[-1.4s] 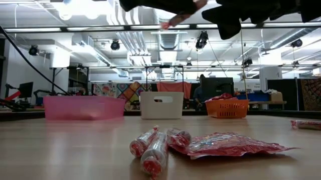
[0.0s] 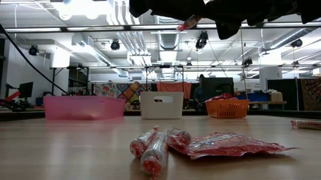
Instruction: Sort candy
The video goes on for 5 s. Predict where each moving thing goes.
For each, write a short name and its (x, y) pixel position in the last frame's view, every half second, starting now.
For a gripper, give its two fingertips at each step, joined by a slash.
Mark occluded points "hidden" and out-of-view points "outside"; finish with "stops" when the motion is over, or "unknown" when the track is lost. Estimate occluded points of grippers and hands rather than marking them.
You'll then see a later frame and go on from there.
wrapped candy roll: (193, 21) (193, 15) (193, 10) (193, 8) (190, 5) (180, 33) (168, 69) hidden hidden hidden hidden
robot's left gripper: (196, 20)/(203, 16) (195, 22)/(196, 21) (190, 26)/(191, 26) (196, 20)/(198, 19) (194, 21)/(197, 20) (157, 27)/(163, 28) (130, 26)/(130, 24) (105, 24)/(105, 23) (104, 27)/(104, 25) (104, 28)/(104, 26) (106, 34)/(106, 33)
robot's right gripper: (204, 10)/(202, 12) (202, 7)/(202, 7) (202, 3)/(197, 12) outside/(190, 9) (194, 1)/(193, 3) (179, 34)/(180, 35) (169, 64)/(169, 65) (158, 87)/(159, 87) (153, 89)/(156, 89) (153, 64)/(154, 71) (200, 40)/(198, 54)

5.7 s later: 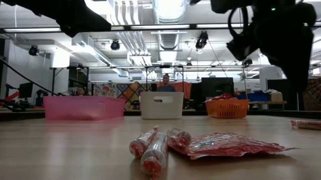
red candy packet: (228, 145) (228, 145) (228, 145) (228, 145) (228, 145) (226, 145) (219, 131) (216, 130) (214, 129) (212, 127) (216, 121)
wrapped candy roll: (178, 137) (178, 137) (178, 137) (178, 137) (178, 137) (173, 138) (174, 124) (176, 124) (173, 125) stops
wrapped candy roll: (143, 141) (143, 141) (143, 141) (143, 141) (143, 141) (135, 143) (138, 143) stops
robot's left gripper: (110, 28)/(110, 27) (107, 35)/(106, 33) (106, 35)/(106, 34) (107, 34)/(107, 32) (107, 34)/(107, 33) (109, 38)/(110, 37) (112, 43)/(112, 42) (112, 45)/(113, 43) (114, 47)/(114, 46) stops
robot's right gripper: (302, 90)/(301, 91) outside outside outside (245, 75)/(229, 83) (231, 137)/(217, 133) (222, 124)/(219, 122) (219, 98)/(213, 98) (228, 136)/(216, 130) (227, 145)/(219, 139) (228, 127)/(222, 126)

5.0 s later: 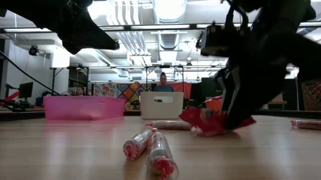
red candy packet: (216, 121) (211, 69) (217, 75) (216, 90) (215, 97) (213, 100) (213, 100) (216, 101) (218, 102) stops
robot's left gripper: (114, 46)/(115, 45) (112, 47)/(112, 45) (112, 47)/(112, 45) (112, 47)/(112, 46) (112, 47)/(112, 46) (112, 48)/(112, 46) (112, 48)/(112, 46) (112, 48)/(112, 46) (112, 48)/(112, 46) (112, 48)/(112, 46) (125, 49)/(123, 44)
robot's right gripper: (228, 127)/(222, 126) (223, 68)/(222, 70) (220, 73)/(222, 73) (225, 96)/(227, 97) (225, 101)/(230, 101) (221, 91)/(228, 91) (207, 97)/(211, 97) (212, 107)/(215, 107) (214, 100)/(218, 100) (215, 86)/(219, 88) (229, 56)/(230, 61)

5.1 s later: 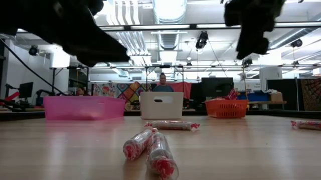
wrapped candy roll: (172, 125) (172, 125) (171, 125) (167, 116) (147, 73) (143, 37) (148, 19) (145, 17) (145, 18) hidden hidden
robot's left gripper: (128, 57)/(126, 51) (156, 91)/(155, 95) (165, 122)/(165, 129) (161, 124)/(161, 125) (142, 75)/(142, 75) (132, 32)/(132, 32) (144, 22)/(144, 21) (144, 17)/(144, 16) (142, 28)/(143, 21) (114, 38)/(114, 34) (105, 39)/(105, 37)
robot's right gripper: (237, 52)/(237, 59) (247, 31)/(244, 42) (239, 55)/(237, 65) (192, 67)/(192, 73) (169, 18)/(169, 27) (163, 9)/(164, 17) (147, 10)/(150, 17) (146, 7)/(148, 12) (146, 18)/(147, 20) (160, 71)/(161, 72) (148, 92)/(151, 93)

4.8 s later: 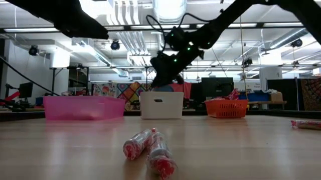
wrapped candy roll: (309, 125) (309, 125) (309, 125) (309, 125) (309, 125) (306, 126) (227, 84) (171, 64) hidden hidden hidden
robot's left gripper: (107, 36)/(107, 33) (102, 48)/(102, 45) (100, 56)/(101, 49) (89, 55)/(87, 44) (92, 57)/(90, 47) (97, 55)/(95, 46) (104, 25)/(99, 18) (108, 22)/(108, 16) (108, 23)/(109, 17) (108, 24)/(109, 18) (108, 34)/(109, 23)
robot's right gripper: (152, 86)/(154, 86) (154, 87)/(159, 89) (189, 45)/(192, 55) (286, 55)/(285, 64) outside (316, 132)/(316, 132) (233, 88)/(233, 88) (156, 52)/(156, 52) (164, 78)/(164, 78) (162, 78)/(164, 78) (167, 56)/(170, 61)

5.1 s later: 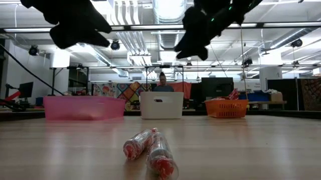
wrapped candy roll: (138, 143) (138, 143) (138, 143) (138, 144) (118, 142) (87, 134) (84, 111) (92, 67) (108, 34) (129, 12) (142, 15)
wrapped candy roll: (161, 155) (161, 155) (161, 155) (162, 142) (161, 119) (148, 142) (141, 143) stops
robot's left gripper: (108, 42)/(110, 31) (125, 62)/(133, 47) (138, 99)/(154, 90) (139, 129)/(160, 127) (130, 136)/(140, 137) (117, 136)/(118, 137) (113, 94)/(113, 94) (110, 38)/(110, 38) (117, 35)/(117, 35) (132, 5)/(132, 5) (149, 10)/(149, 9)
robot's right gripper: (173, 52)/(175, 58) (227, 35)/(226, 46) (308, 17)/(299, 34) outside outside/(315, 31) (317, 19)/(303, 35) (275, 32)/(266, 41) (221, 23)/(215, 31) (185, 49)/(184, 54) (160, 30)/(160, 36) (150, 15)/(149, 27)

